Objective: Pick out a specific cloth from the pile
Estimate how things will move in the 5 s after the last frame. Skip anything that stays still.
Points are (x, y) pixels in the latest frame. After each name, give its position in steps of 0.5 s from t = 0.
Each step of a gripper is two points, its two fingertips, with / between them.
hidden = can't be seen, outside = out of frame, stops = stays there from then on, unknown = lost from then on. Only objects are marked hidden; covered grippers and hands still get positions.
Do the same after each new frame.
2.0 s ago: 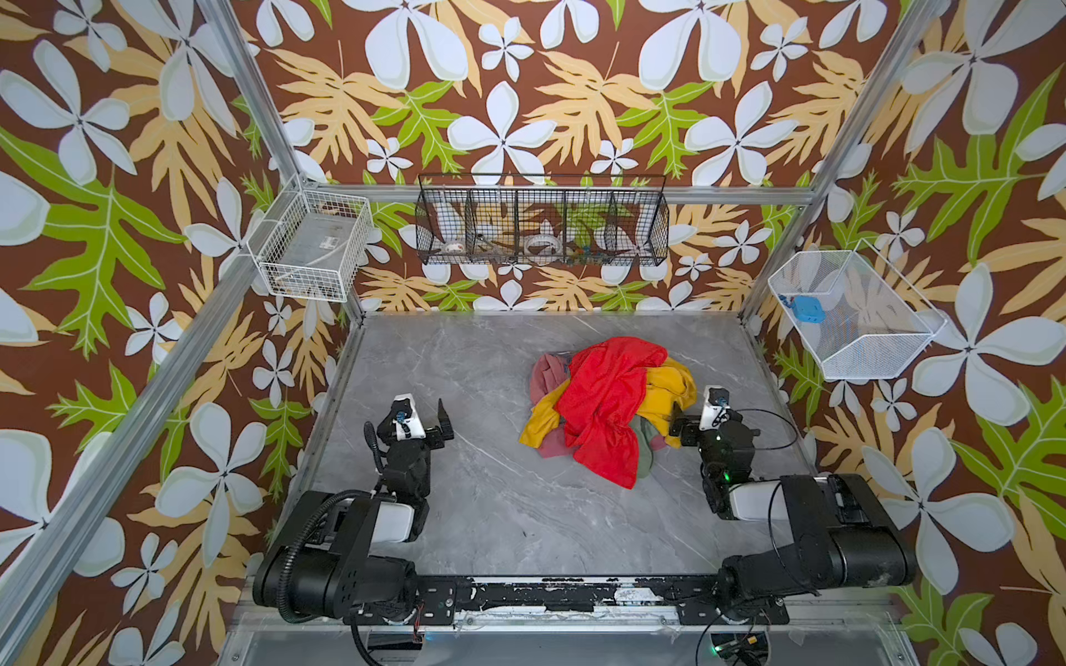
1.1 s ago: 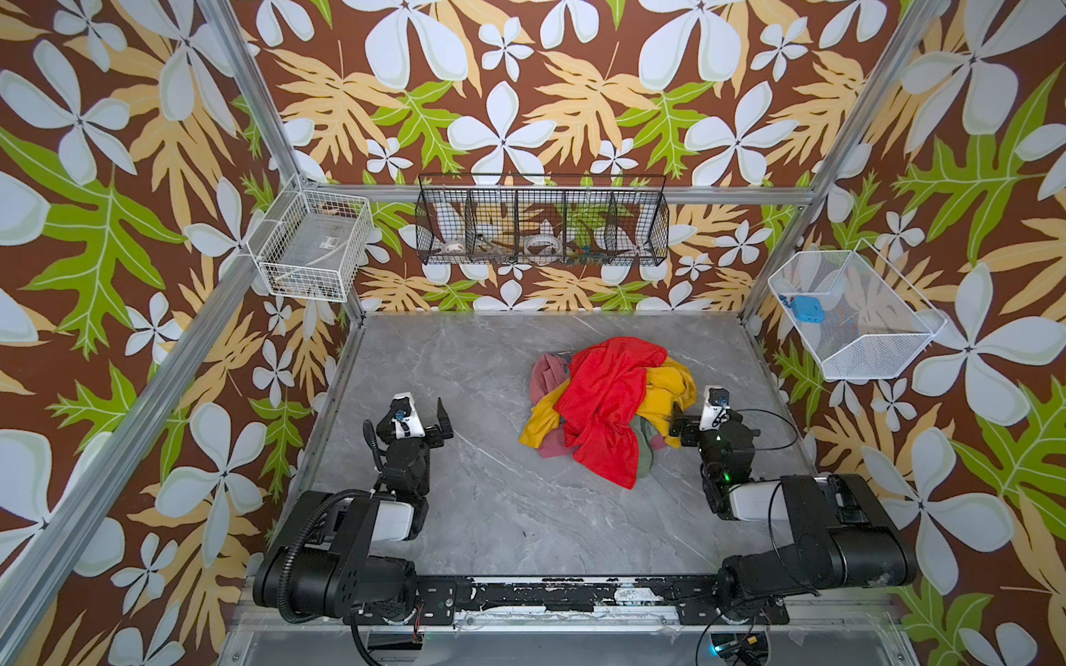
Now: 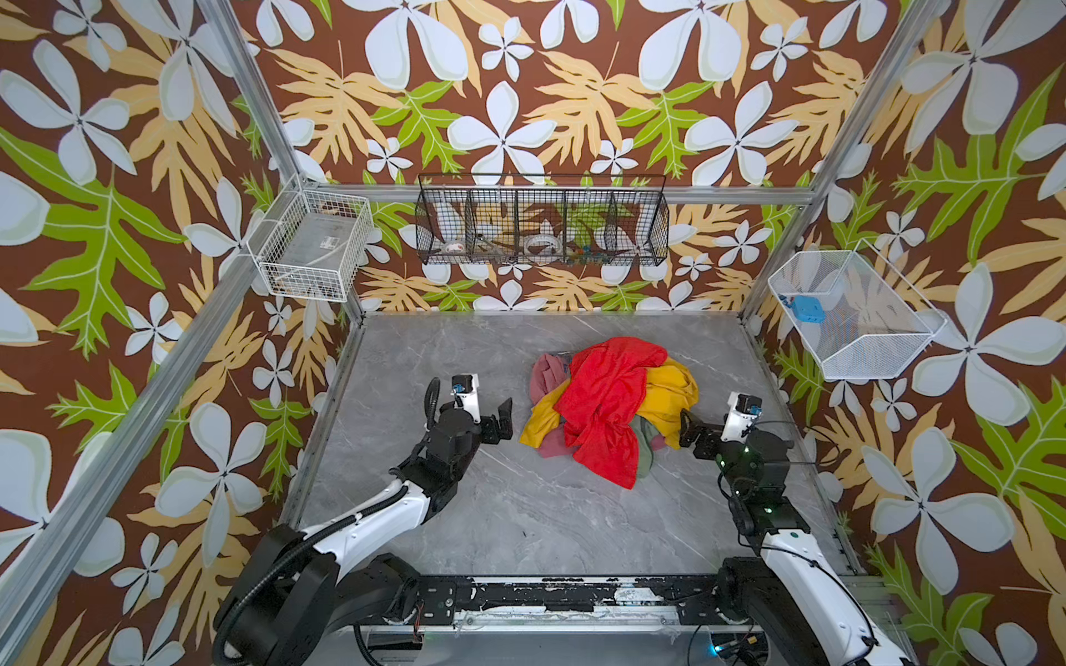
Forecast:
dusty pink printed shirt: (555, 381) (555, 381) (555, 381) (559, 376) (567, 367) (571, 359) (568, 340) (545, 330) (465, 366) (438, 410) (442, 431)
robot's left gripper: (470, 398)/(510, 401) (510, 390)/(544, 397) (525, 369)/(551, 372) (554, 373)/(556, 373) (580, 350)/(582, 351) (602, 330)/(604, 332) (602, 290)/(604, 291) (557, 254)/(560, 255) (465, 273)/(468, 273) (434, 346)/(437, 347) (457, 370)/(460, 370)
robot's right gripper: (682, 411)/(722, 416) (668, 418)/(702, 421) (666, 419)/(700, 420) (665, 417)/(697, 417) (647, 401)/(676, 393) (611, 381)/(640, 379) (616, 385)/(648, 388) (621, 390)/(655, 394) (624, 383)/(659, 386) (632, 376)/(669, 377) (645, 390)/(684, 392)

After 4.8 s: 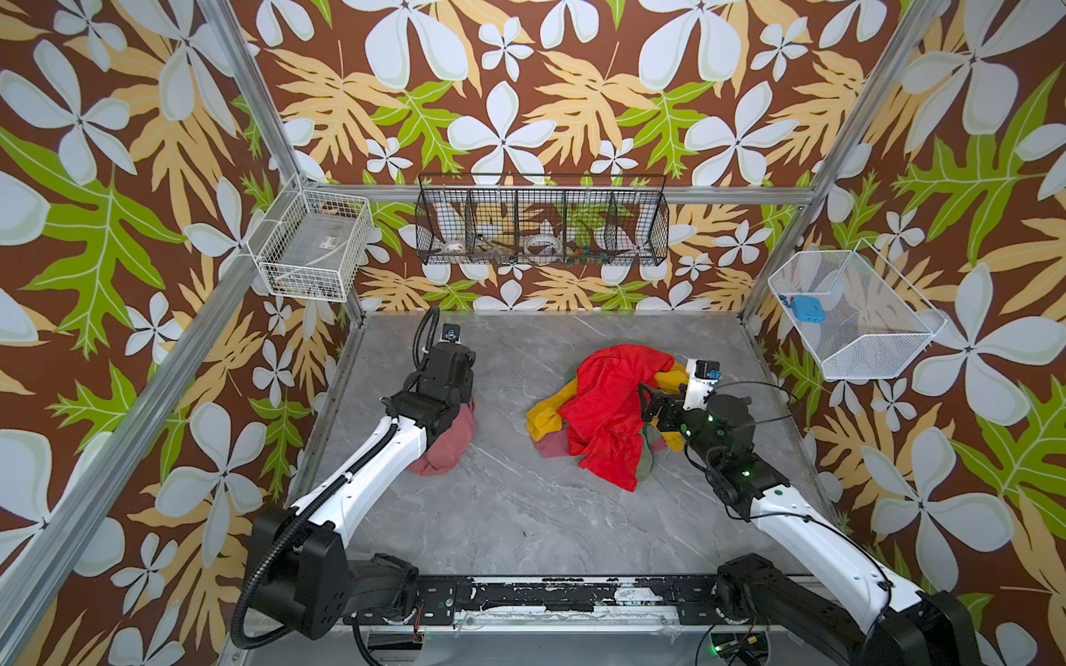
dusty pink printed shirt: (440, 430) (446, 432) (449, 437) (447, 443) (447, 443) (448, 443) (452, 443) (458, 434) (455, 409) (443, 389) (442, 388)
robot's left gripper: (446, 370)/(449, 370) (445, 379)/(448, 379) (432, 433)/(435, 431) (429, 469)/(440, 461) (404, 461)/(440, 436) (420, 432)/(465, 426) (447, 445)/(488, 452) (466, 447)/(470, 447) (448, 384)/(455, 384) (436, 369)/(443, 369) (442, 378)/(447, 379)
robot's right gripper: (640, 385)/(678, 386) (649, 396)/(689, 398) (646, 400)/(686, 402) (646, 406)/(686, 408) (650, 409)/(691, 411) (653, 411)/(696, 411) (659, 414)/(703, 414) (661, 414)/(705, 415) (662, 414)/(706, 414) (665, 412)/(710, 413) (669, 418)/(715, 420)

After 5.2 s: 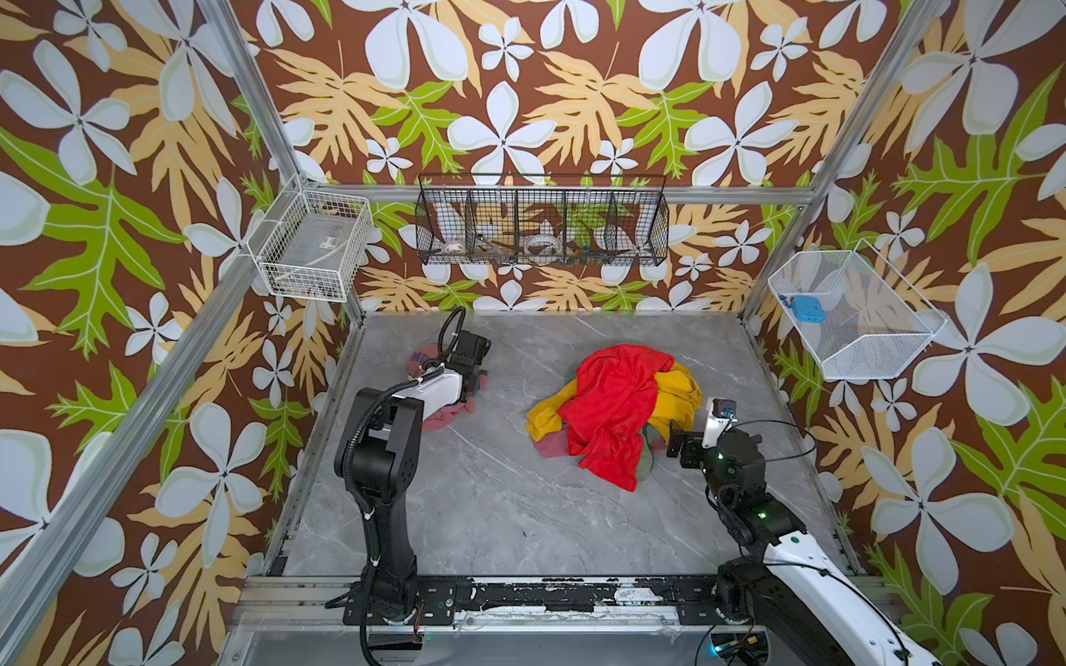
robot's left gripper: (447, 378)/(452, 379) (441, 381)/(466, 384) (427, 381)/(467, 381) (409, 391)/(451, 384) (394, 397)/(438, 385) (391, 410)/(433, 394) (383, 414)/(427, 397) stops

